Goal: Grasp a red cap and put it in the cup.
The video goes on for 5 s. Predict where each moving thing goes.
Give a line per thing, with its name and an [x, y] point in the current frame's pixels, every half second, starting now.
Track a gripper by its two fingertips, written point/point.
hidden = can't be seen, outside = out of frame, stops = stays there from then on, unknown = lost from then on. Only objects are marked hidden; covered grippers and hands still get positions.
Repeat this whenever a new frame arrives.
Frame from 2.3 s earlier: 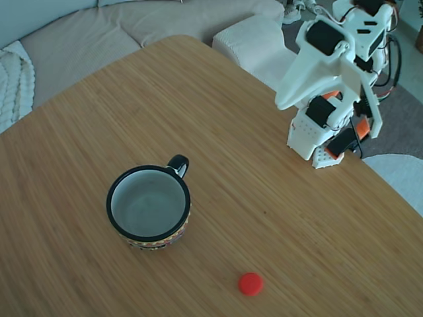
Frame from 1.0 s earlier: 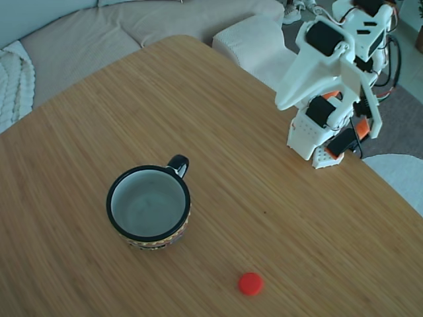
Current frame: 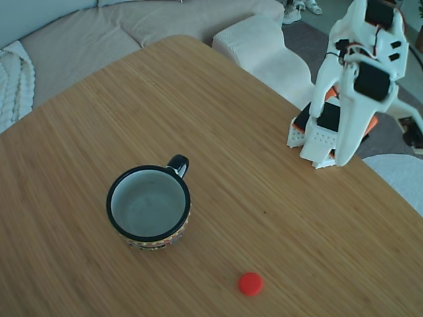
gripper: [350, 167]/[350, 167] [325, 167]/[325, 167] [284, 204]/[284, 204] [263, 218]/[263, 218] [265, 238]/[265, 238] [242, 237]/[246, 232] [230, 247]/[240, 233] [214, 250]/[226, 235] [224, 257]/[236, 238] [232, 264]/[246, 237] [250, 272]/[260, 243]

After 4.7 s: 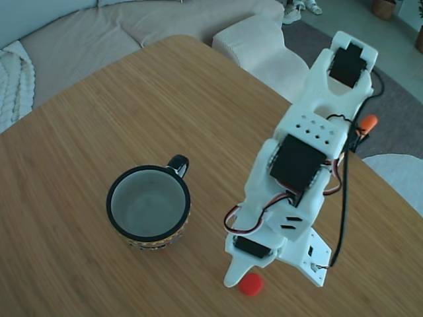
gripper: [238, 268]/[250, 240] [246, 275]/[256, 246] [242, 274]/[253, 245] [238, 271]/[250, 243] [249, 274]/[259, 246] [249, 271]/[259, 243] [249, 274]/[259, 246] [237, 275]/[249, 247] [233, 279]/[246, 251] [247, 284]/[257, 254] [249, 279]/[259, 250]

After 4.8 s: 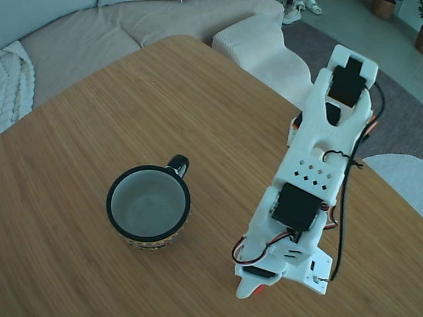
gripper: [248, 280]/[257, 251] [249, 274]/[259, 245] [257, 274]/[266, 245] [252, 276]/[261, 247] [238, 280]/[250, 250] [236, 278]/[249, 248] [257, 278]/[266, 247] [262, 278]/[270, 247] [261, 278]/[269, 248] [260, 279]/[265, 265] [251, 270]/[257, 256]

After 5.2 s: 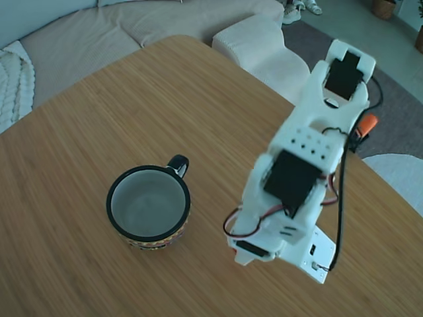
red cap: [244, 250] [220, 199] [181, 150] [180, 155] [169, 176] [166, 196] [167, 203] [163, 202] [156, 202] [152, 206] [159, 220]
gripper: [245, 258]/[252, 244] [211, 205]/[223, 194] [170, 155]/[187, 151] [173, 159]/[189, 154] [158, 181]/[174, 175] [153, 197]/[168, 189] [160, 210]/[175, 201] [149, 204]/[165, 195] [149, 208]/[164, 199] [144, 209]/[159, 201] [144, 209]/[170, 195]

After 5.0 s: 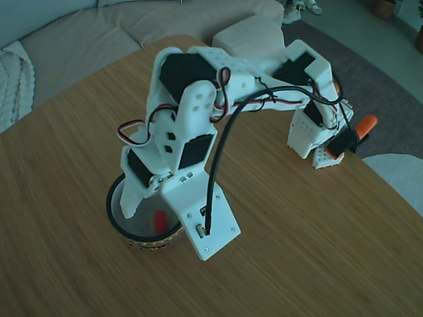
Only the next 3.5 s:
gripper: [144, 209]/[170, 195] [158, 178]/[186, 169] [227, 179]/[245, 166] [278, 174]/[288, 161] [290, 163]/[298, 152] [286, 165]/[296, 152] [279, 167]/[291, 154] [276, 166]/[289, 153]

